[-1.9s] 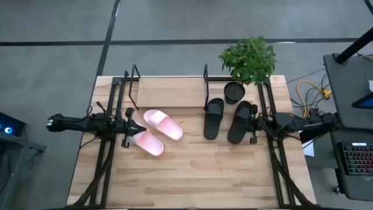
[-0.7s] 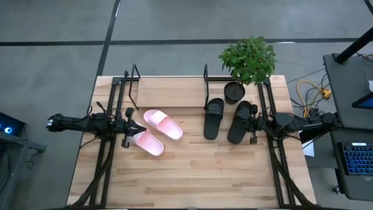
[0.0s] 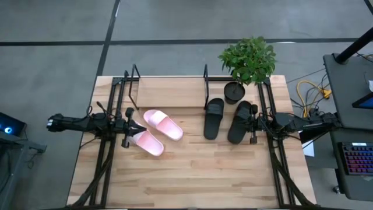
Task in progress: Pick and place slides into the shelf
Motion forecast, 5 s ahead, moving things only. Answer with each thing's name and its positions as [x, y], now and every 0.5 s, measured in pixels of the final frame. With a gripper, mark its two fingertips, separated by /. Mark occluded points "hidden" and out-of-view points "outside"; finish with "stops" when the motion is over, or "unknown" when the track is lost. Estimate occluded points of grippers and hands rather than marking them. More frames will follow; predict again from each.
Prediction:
robot's left gripper: [146, 130]/[146, 130] [146, 130]/[146, 130] [146, 130]/[146, 130] [146, 130]/[146, 130] [146, 130]/[146, 130] [145, 127]/[145, 127] [146, 118]/[146, 123] [146, 116]/[146, 124] [148, 114]/[148, 121] stops
robot's right gripper: [235, 123]/[235, 123] [235, 123]/[235, 123] [235, 123]/[235, 123] [235, 123]/[235, 123] [235, 123]/[235, 123] [238, 119]/[238, 119] [232, 118]/[232, 114] [225, 116]/[226, 110] [230, 115]/[232, 110] [239, 120]/[240, 115] [241, 124]/[242, 120]

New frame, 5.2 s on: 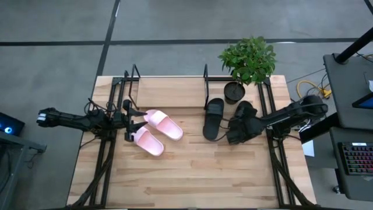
black slide sandal: [240, 122] [240, 122] [240, 122] [238, 123] [234, 126] [224, 132] [212, 143] [205, 153] stops
robot's left gripper: [149, 115]/[149, 122] [149, 115]/[149, 122] [148, 115]/[149, 122] [148, 115]/[149, 122] [148, 115]/[149, 122] [149, 115]/[149, 122] [150, 123]/[149, 130] [155, 126]/[153, 134] [170, 126]/[168, 139] [182, 128]/[179, 141] [185, 137]/[181, 149]
robot's right gripper: [241, 122]/[242, 118] [243, 120]/[244, 116] [244, 118]/[245, 115] [244, 116]/[244, 116] [241, 116]/[241, 116] [228, 119]/[228, 119] [211, 132]/[211, 132] [204, 139]/[204, 139] stops

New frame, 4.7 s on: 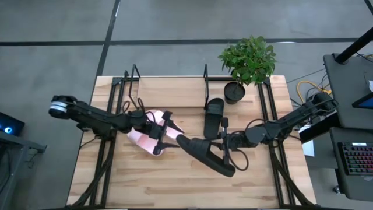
black slide sandal: [205, 155] [205, 155] [205, 155] [197, 144] [187, 130] [181, 115] [171, 95] [158, 84] [153, 86] [150, 89] [147, 91]
robot's left gripper: [184, 132]/[180, 145] [186, 138]/[182, 148] [184, 143]/[184, 144] [175, 135]/[175, 137] [163, 126]/[162, 127] [161, 120]/[161, 121] [157, 104]/[158, 105] [151, 96]/[152, 97] [153, 97]/[154, 98] [150, 100]/[151, 101] [151, 102]/[151, 103]
robot's right gripper: [204, 141]/[204, 141] [203, 140]/[203, 140] [203, 140]/[203, 139] [209, 125]/[211, 119] [214, 122]/[216, 116] [218, 116]/[220, 111] [218, 119]/[220, 114] stops

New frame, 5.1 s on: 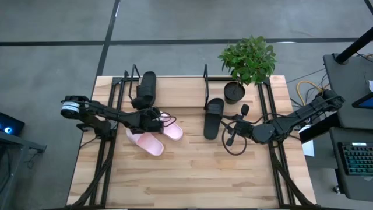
robot's left gripper: [151, 102]/[152, 103] [150, 104]/[153, 109] [152, 110]/[154, 117] [147, 101]/[150, 108] [148, 99]/[150, 104] [148, 97]/[150, 101] [149, 98]/[149, 98] [146, 97]/[146, 97] [143, 99]/[143, 99] [144, 99]/[145, 102] [146, 103]/[148, 109]

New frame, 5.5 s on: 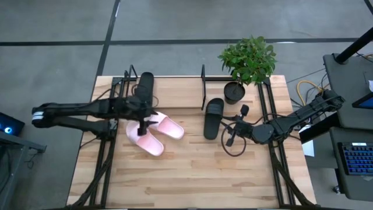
black slide sandal: [213, 118] [213, 118] [213, 118] [213, 118] [213, 118] [214, 118] [213, 123] [212, 133] [211, 143] [209, 150] [208, 150]
robot's left gripper: [157, 114]/[157, 121] [164, 111]/[163, 119] [163, 112]/[162, 120] [162, 113]/[161, 121] [162, 114]/[161, 122] [161, 114]/[160, 121] [161, 113]/[160, 120] [162, 110]/[161, 118] [163, 113]/[162, 122] [167, 120]/[166, 128] [181, 123]/[178, 131]
robot's right gripper: [218, 120]/[219, 117] [215, 128]/[217, 122] [214, 123]/[217, 115] [215, 119]/[217, 112] [216, 114]/[219, 108] [216, 113]/[217, 111] [217, 111]/[217, 111] [215, 120]/[215, 120] [214, 128]/[214, 128] [208, 137]/[208, 137] [208, 136]/[208, 136]

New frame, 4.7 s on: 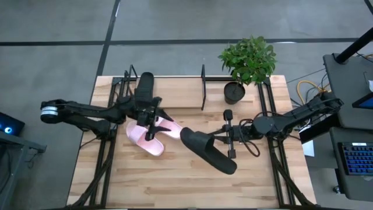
black slide sandal: [207, 150] [208, 151] [208, 151] [208, 151] [209, 150] [208, 142] [200, 120] [177, 89] [164, 79] [163, 85] [162, 91]
robot's left gripper: [172, 121]/[170, 129] [184, 125]/[181, 133] [186, 130]/[182, 138] [188, 130]/[185, 136] [187, 134]/[187, 135] [185, 133]/[184, 134] [177, 120]/[176, 121] [161, 97]/[161, 98] [158, 91]/[159, 92] [161, 95]/[161, 95] [163, 101]/[164, 102]
robot's right gripper: [208, 136]/[208, 136] [208, 136]/[208, 136] [208, 135]/[208, 135] [208, 135]/[208, 135] [208, 135]/[208, 134] [216, 122]/[217, 115] [220, 120]/[221, 114] [215, 125]/[216, 119] [212, 127]/[213, 122] stops

